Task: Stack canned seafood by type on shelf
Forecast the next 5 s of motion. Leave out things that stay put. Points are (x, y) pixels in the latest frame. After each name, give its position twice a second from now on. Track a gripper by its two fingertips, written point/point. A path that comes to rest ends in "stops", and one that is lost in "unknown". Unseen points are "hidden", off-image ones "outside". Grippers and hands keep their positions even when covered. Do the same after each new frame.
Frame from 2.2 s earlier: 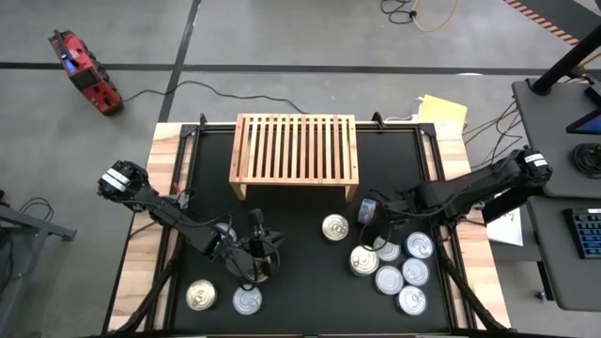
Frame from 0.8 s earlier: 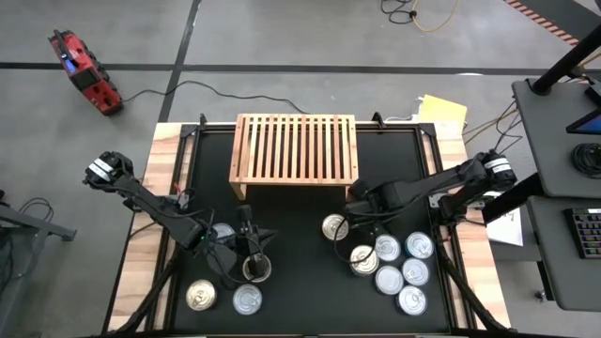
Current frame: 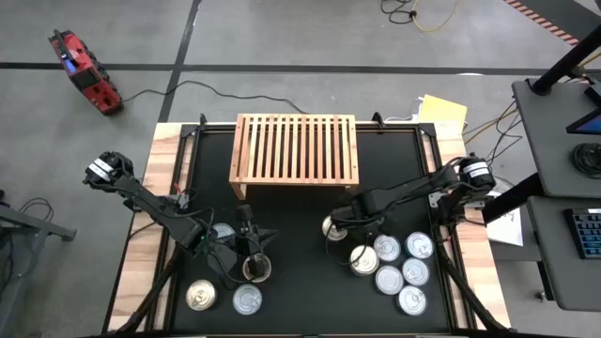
gold-lidded can with pink and blue label: hidden hidden hidden hidden hidden (330, 175) (323, 163) (319, 155) stops
left gripper: (277, 231)/(278, 234) (277, 231)/(278, 234) (277, 231)/(278, 234) (277, 228)/(278, 231) (277, 224)/(278, 227) (278, 219)/(279, 222) stops
right gripper: (336, 206)/(342, 190) (332, 206)/(337, 190) (331, 206)/(336, 190) (339, 203)/(344, 186) (338, 193)/(343, 178) (331, 177)/(335, 167) (321, 158)/(326, 155) (316, 149)/(322, 150) (315, 146)/(322, 142) (317, 141)/(324, 131) (327, 149)/(330, 138)

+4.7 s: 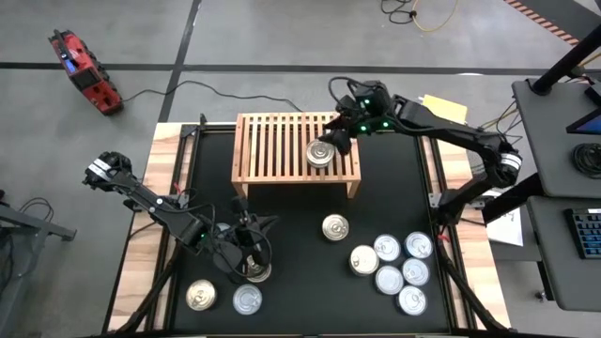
left gripper: (279, 216)/(280, 219) (272, 219)/(273, 222) (268, 215)/(269, 218) (269, 211)/(269, 214) (270, 230)/(271, 233) (283, 239)/(283, 242) (282, 240)/(282, 243) (282, 237)/(282, 240) stops
right gripper: (318, 138)/(324, 127) (332, 157)/(334, 146) (332, 169)/(332, 163) (326, 176)/(327, 173) (325, 178)/(325, 176) (322, 181)/(322, 178) (321, 175)/(321, 172) (330, 167)/(330, 164) (330, 168)/(330, 166) (327, 171)/(327, 168) (324, 174)/(324, 171)

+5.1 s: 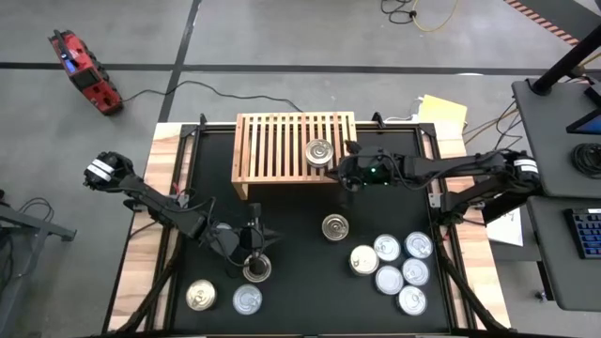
gold-lidded can with pink and blue label: (319, 153) (319, 150) (319, 146) (319, 139) (319, 135) stops
right gripper: (324, 175)/(324, 172) (321, 167)/(321, 165) (319, 160)/(320, 157) (323, 151)/(324, 148) (324, 143)/(325, 140) (316, 137)/(317, 134) (309, 134)/(310, 131) (311, 131)/(312, 129) (313, 129)/(314, 126) (316, 115)/(317, 113) (317, 128)/(318, 125)

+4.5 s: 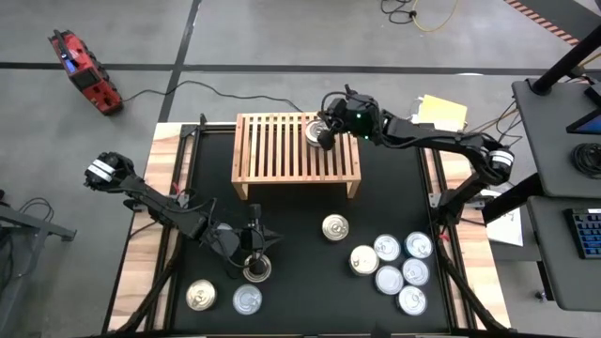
left gripper: (285, 236)/(285, 238) (285, 235)/(285, 238) (285, 235)/(285, 238) (285, 235)/(285, 238) (285, 235)/(285, 238) (285, 235)/(285, 238) (284, 237)/(284, 241) (272, 245)/(267, 258) (262, 252)/(254, 275) stops
right gripper: (316, 115)/(317, 113) (317, 128)/(318, 125) (318, 140)/(319, 137) (320, 146)/(321, 143) (320, 140)/(321, 137) (324, 162)/(325, 159) (330, 196)/(330, 192) (328, 218)/(327, 215) (325, 227)/(324, 224) (318, 236)/(318, 233) (313, 240)/(312, 236)

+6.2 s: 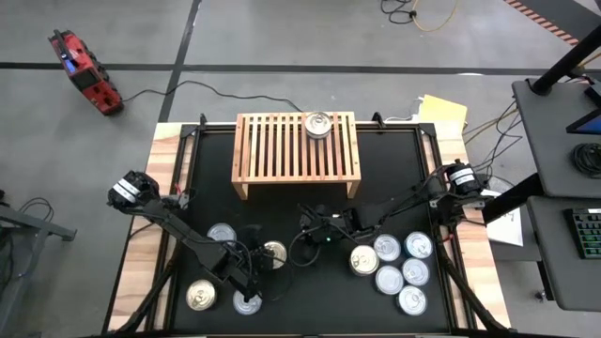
gold-lidded can with pink and blue label: (273, 254) (273, 255) (273, 255) (272, 255) (271, 256) (269, 258) (266, 260) (269, 259) (273, 258) (280, 248) (290, 237)
left gripper: (268, 244)/(263, 265) (265, 246)/(264, 266) (262, 247)/(265, 267) (260, 249)/(266, 268) (258, 251)/(264, 270) (257, 253)/(266, 272) (257, 256)/(269, 274) (258, 256)/(271, 272) (260, 256)/(272, 271) (257, 255)/(272, 269) (255, 253)/(272, 267)
right gripper: (302, 238)/(300, 234) (299, 241)/(297, 236) (296, 244)/(293, 238) (293, 246)/(290, 240) (291, 247)/(288, 240) (290, 247)/(287, 240) (288, 250)/(286, 241) (284, 257)/(284, 244) (280, 263)/(283, 247) (284, 256)/(288, 239) (292, 246)/(296, 229)

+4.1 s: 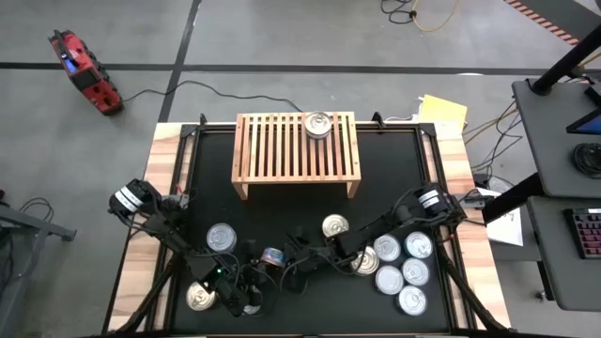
gold-lidded can with pink and blue label: (273, 257) (282, 246) (293, 235) (308, 227) (314, 223) (310, 224) (305, 228) (300, 235) (295, 237) (294, 235) (288, 223)
left gripper: (260, 256)/(272, 270) (257, 255)/(272, 269) (256, 252)/(273, 266) (260, 247)/(273, 258) (270, 241)/(276, 247) (282, 230)/(282, 241) (284, 223)/(284, 240) (287, 223)/(287, 248) (294, 224)/(293, 249) (293, 226)/(292, 244) (286, 215)/(285, 231)
right gripper: (279, 265)/(283, 248) (285, 254)/(289, 237) (295, 244)/(300, 227) (309, 237)/(314, 219) (316, 234)/(319, 215) (312, 234)/(315, 216) (307, 237)/(309, 220) (303, 243)/(305, 226) (300, 246)/(301, 229) (302, 247)/(302, 225) (309, 242)/(308, 217)

